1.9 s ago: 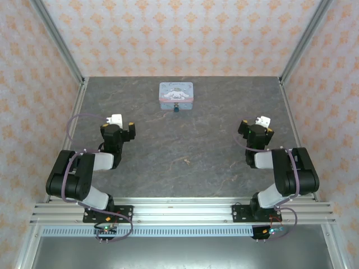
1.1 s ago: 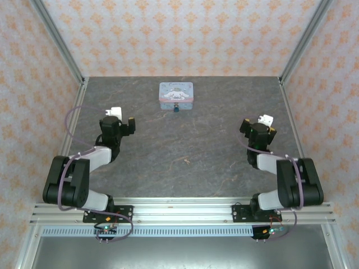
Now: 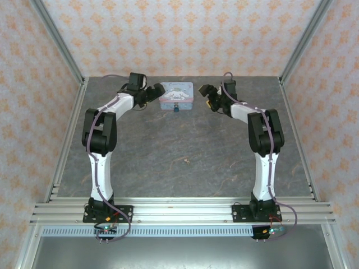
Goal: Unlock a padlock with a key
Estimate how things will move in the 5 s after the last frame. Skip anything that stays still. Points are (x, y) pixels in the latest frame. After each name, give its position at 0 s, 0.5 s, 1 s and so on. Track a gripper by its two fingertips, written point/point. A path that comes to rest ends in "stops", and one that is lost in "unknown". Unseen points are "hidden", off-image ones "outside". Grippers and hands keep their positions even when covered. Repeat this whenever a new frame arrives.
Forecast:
light blue cartoon tin box: (176, 96) (178, 97) (181, 104) (182, 119) (184, 124) stops
small teal padlock: (176, 109) (178, 110) (182, 118) (181, 133) (183, 138) (183, 138) (183, 138) hidden hidden hidden hidden
robot's left gripper: (149, 98)/(163, 91) (163, 97)/(176, 89) (166, 106)/(180, 98) (167, 121)/(182, 115) (167, 122)/(183, 116) (154, 114)/(171, 108) (142, 133)/(158, 124) (134, 131)/(150, 121) (133, 130)/(148, 120) (133, 131)/(149, 120) (138, 132)/(152, 121)
robot's right gripper: (196, 91)/(204, 99) (188, 88)/(192, 93) (192, 99)/(195, 102) (195, 117)/(197, 120) (191, 120)/(200, 130) (214, 115)/(223, 124) (186, 147)/(194, 147) (178, 164)/(185, 161) (179, 164)/(185, 161) (182, 160)/(182, 160) (182, 154)/(182, 154)

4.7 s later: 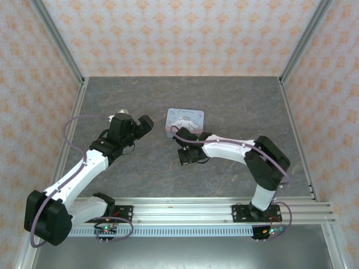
small keys on a ring: hidden hidden (183, 124) (182, 118) (182, 117) (184, 119) (183, 115) stops
robot's left gripper: (135, 131)/(150, 121) (147, 137)/(157, 123) (169, 130)/(170, 120) (179, 119)/(178, 112) (181, 116)/(181, 113) (181, 116)/(181, 116) (180, 109)/(180, 109) (182, 110)/(182, 110) (184, 109)/(184, 109) stops
robot's right gripper: (182, 160)/(182, 160) (182, 149)/(182, 149) (182, 121)/(182, 121) (181, 117)/(181, 117) (182, 117)/(182, 117) (182, 117)/(184, 121) (200, 117)/(205, 122) (191, 115)/(194, 116) (186, 113)/(187, 114) (184, 113)/(185, 114) (183, 115)/(184, 115)

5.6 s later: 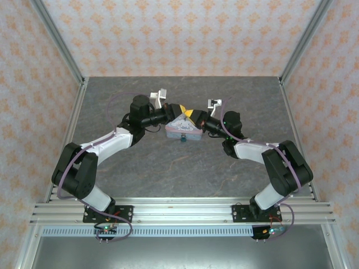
light blue cartoon tin box: (185, 124) (185, 124) (185, 124) (184, 122) (183, 119) (183, 119) (183, 117) (185, 115) (187, 113) stops
small keys on a ring: (185, 115) (189, 128) (189, 137) (192, 130) (193, 120) (191, 115) stops
robot's left gripper: (184, 109)/(186, 108) (166, 121)/(178, 116) (159, 145)/(172, 141) (161, 145)/(175, 141) (176, 141)/(187, 139) (184, 135)/(194, 135) (181, 130)/(191, 131) (180, 129)/(191, 131) (187, 126)/(196, 127) (188, 125)/(196, 123) (189, 126)/(195, 123)
robot's right gripper: (184, 115)/(184, 115) (189, 126)/(189, 126) (187, 139)/(187, 139) (190, 125)/(190, 125) (191, 111)/(191, 111) stops

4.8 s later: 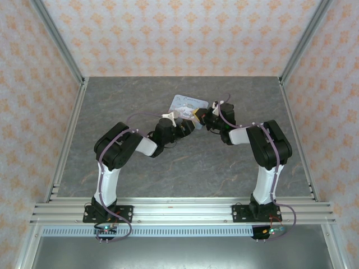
small keys on a ring: (191, 114) (191, 114) (191, 114) (191, 114) (191, 114) (194, 119) (198, 137) (198, 137) (197, 134) (197, 132) (196, 129)
robot's right gripper: (191, 113)/(191, 113) (191, 113)/(191, 113) (191, 113)/(191, 113) (191, 113)/(191, 113) (191, 113)/(191, 113) (193, 118)/(193, 118) (199, 139)/(199, 139) (196, 139)/(196, 139) (195, 136)/(195, 136) (196, 134)/(196, 134) (195, 129)/(195, 129)

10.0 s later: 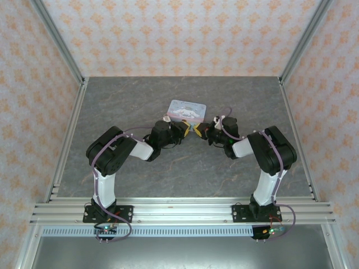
light blue cartoon tin box: (186, 115) (185, 115) (183, 114) (183, 114) (182, 114) (182, 114) (182, 114) (181, 114) (179, 113) stops
small teal padlock: (189, 126) (189, 125) (188, 122) (188, 121) (187, 121) (187, 121) (187, 121) (187, 120) (185, 119) stops
small keys on a ring: (192, 127) (191, 126) (191, 123) (191, 122) (190, 122) (190, 123) (190, 122) (190, 122) (188, 120) stops
robot's left gripper: (191, 127)/(191, 126) (190, 125)/(191, 124) (190, 122)/(190, 121) (190, 122)/(190, 121) (190, 122)/(190, 121) (189, 122)/(189, 121) (189, 122)/(189, 121) (189, 122)/(189, 121) (187, 120)/(187, 119) stops
robot's right gripper: (192, 128)/(192, 128) (191, 127)/(191, 127) (191, 124)/(191, 124) (190, 122)/(190, 122) (190, 122)/(190, 122) (189, 122)/(189, 122) (189, 123)/(189, 123) (189, 123)/(189, 123) (187, 121)/(187, 121) stops

